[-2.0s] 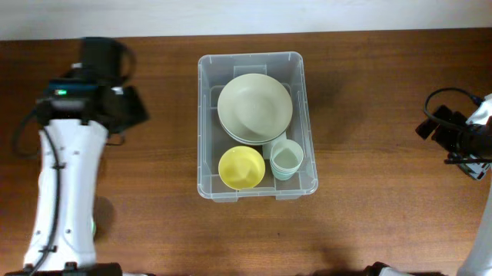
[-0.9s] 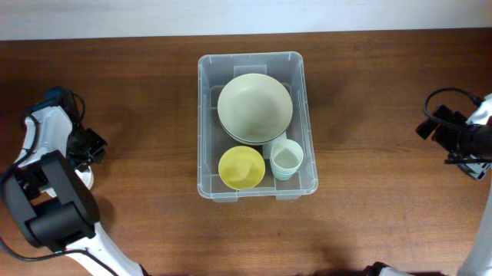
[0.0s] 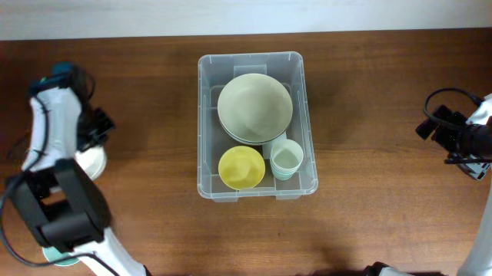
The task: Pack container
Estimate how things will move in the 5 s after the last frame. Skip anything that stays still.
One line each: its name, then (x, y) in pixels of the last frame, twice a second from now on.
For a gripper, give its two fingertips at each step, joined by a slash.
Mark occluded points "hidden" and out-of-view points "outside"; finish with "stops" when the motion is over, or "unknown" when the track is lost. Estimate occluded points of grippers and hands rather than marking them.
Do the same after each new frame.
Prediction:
white bowl: (81, 159) (141, 123) hidden (243, 166) stops
teal bowl: (66, 241) (68, 240) (68, 240) (69, 240) (70, 239) (71, 238) (71, 238) (109, 192) (148, 145) (212, 152) (242, 162)
robot's left gripper: (103, 143)/(103, 143) (220, 132)/(220, 132) (254, 158)/(254, 158) (242, 156)/(260, 160) (85, 161)/(103, 145) (84, 241)/(94, 218) (85, 226)/(87, 220) (88, 220)/(88, 220) (148, 135)/(148, 135) (251, 150)/(251, 150) (249, 163)/(261, 166)

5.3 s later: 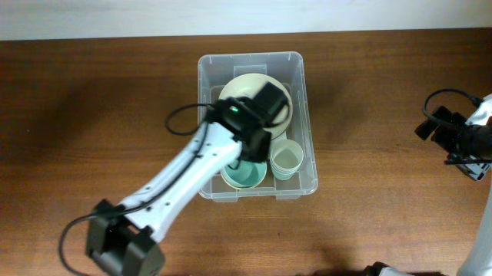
robot's left gripper: (239, 151)/(255, 153) (199, 129)/(199, 129) (221, 162)/(221, 162) (223, 165)/(223, 165) (216, 154)/(222, 154) (122, 91)/(159, 85) (106, 103)/(149, 95) (109, 157)/(155, 151) (110, 170)/(155, 164) stops
robot's right gripper: (418, 130)/(453, 159) (418, 130)/(453, 159) (418, 130)/(453, 159) (418, 131)/(453, 159) (404, 126)/(442, 150) (336, 88)/(377, 93) (339, 92)/(380, 98) (351, 142)/(392, 151) (346, 159)/(385, 168) (345, 178)/(385, 187) (359, 176)/(402, 182)

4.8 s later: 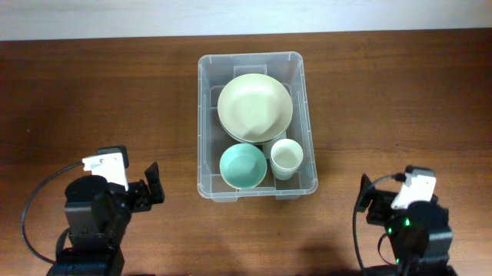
robot's left gripper: (110, 171)/(156, 165) (110, 171)/(156, 165) (110, 171)/(156, 165) (110, 171)/(156, 165) (109, 172)/(155, 166) (117, 181)/(161, 177) (122, 173)/(166, 175) stops
robot's right gripper: (364, 176)/(408, 183) (358, 160)/(400, 162) (340, 170)/(381, 165) stops

